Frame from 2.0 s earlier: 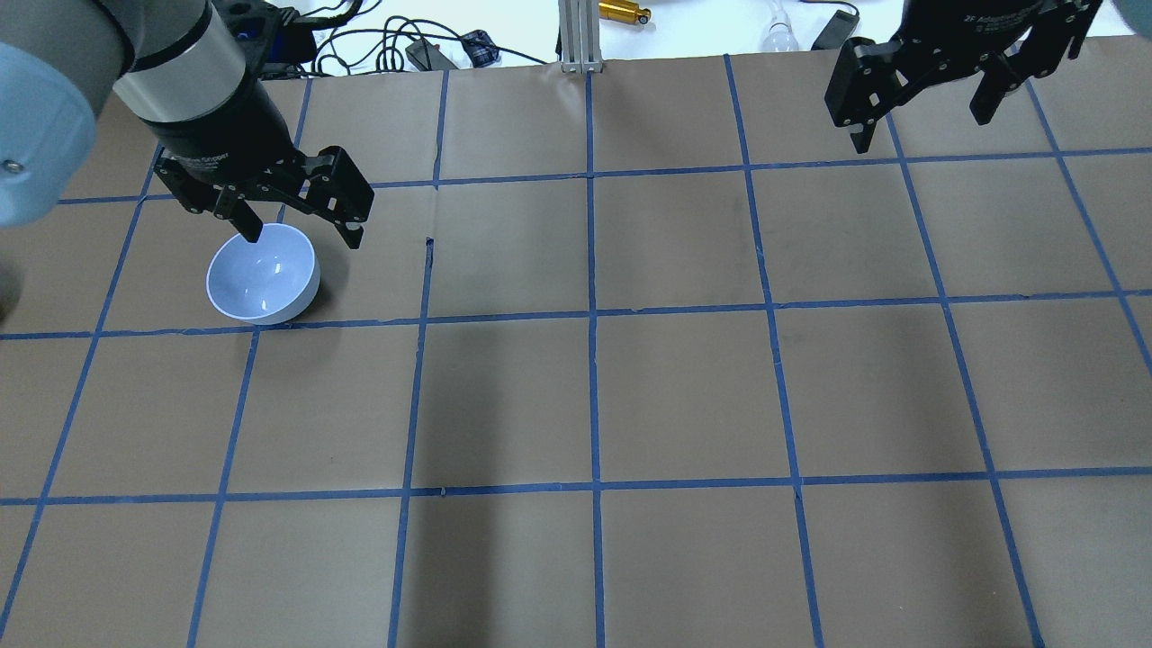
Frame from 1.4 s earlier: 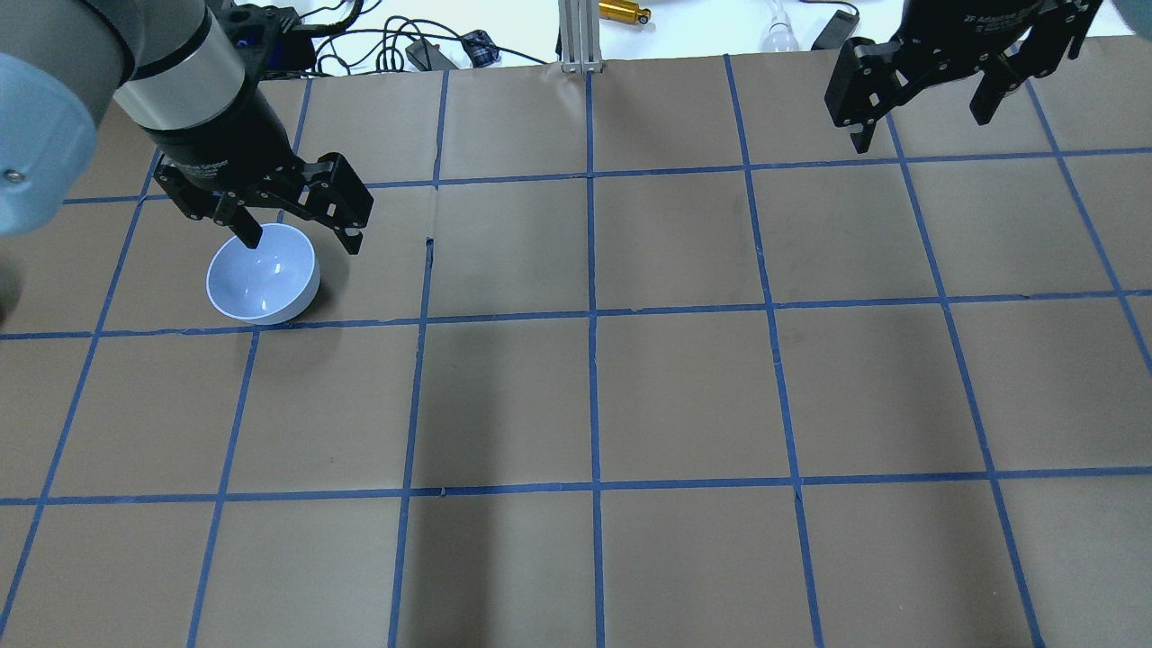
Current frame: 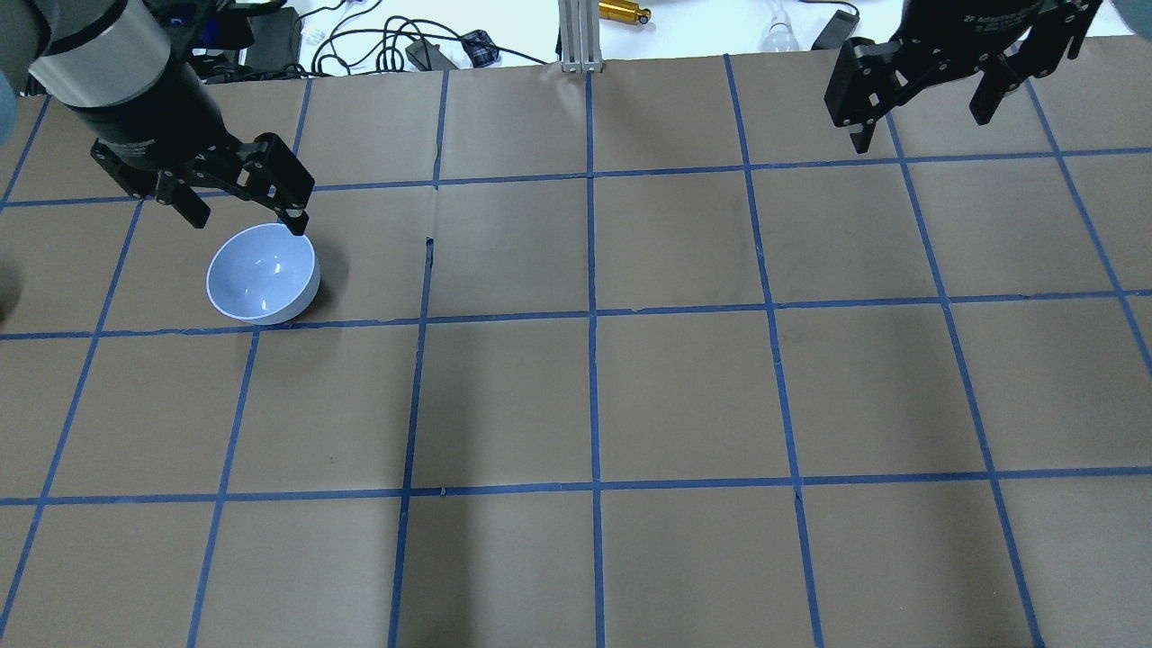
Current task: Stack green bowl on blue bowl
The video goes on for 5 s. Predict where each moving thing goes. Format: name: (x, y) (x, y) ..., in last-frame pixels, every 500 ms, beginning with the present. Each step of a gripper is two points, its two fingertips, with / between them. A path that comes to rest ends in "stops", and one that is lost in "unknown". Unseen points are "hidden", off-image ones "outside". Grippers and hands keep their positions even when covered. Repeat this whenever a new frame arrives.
robot's left gripper: (210, 224)/(300, 231) (135, 206)/(218, 225) (45, 212)/(109, 246) outside/(10, 273) outside outside outside outside outside outside outside

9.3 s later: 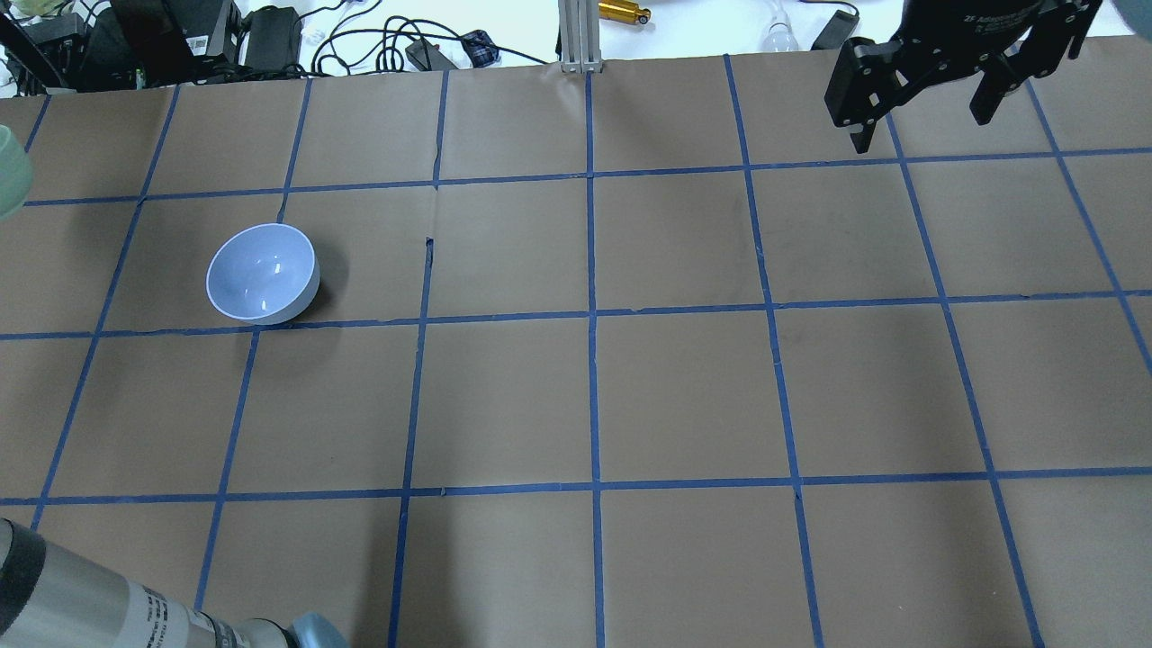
green bowl: (0, 176) (109, 174) (174, 197) (205, 231) (230, 253) (254, 267) stops
robot's left gripper: outside (124, 211)/(125, 216) (219, 234)/(222, 239) (235, 274)/(239, 278) (259, 294)/(263, 298) (262, 291)/(277, 306) (243, 260)/(286, 298) (251, 238)/(313, 260) (269, 241)/(347, 246) (246, 259)/(334, 258) (261, 266)/(353, 269)

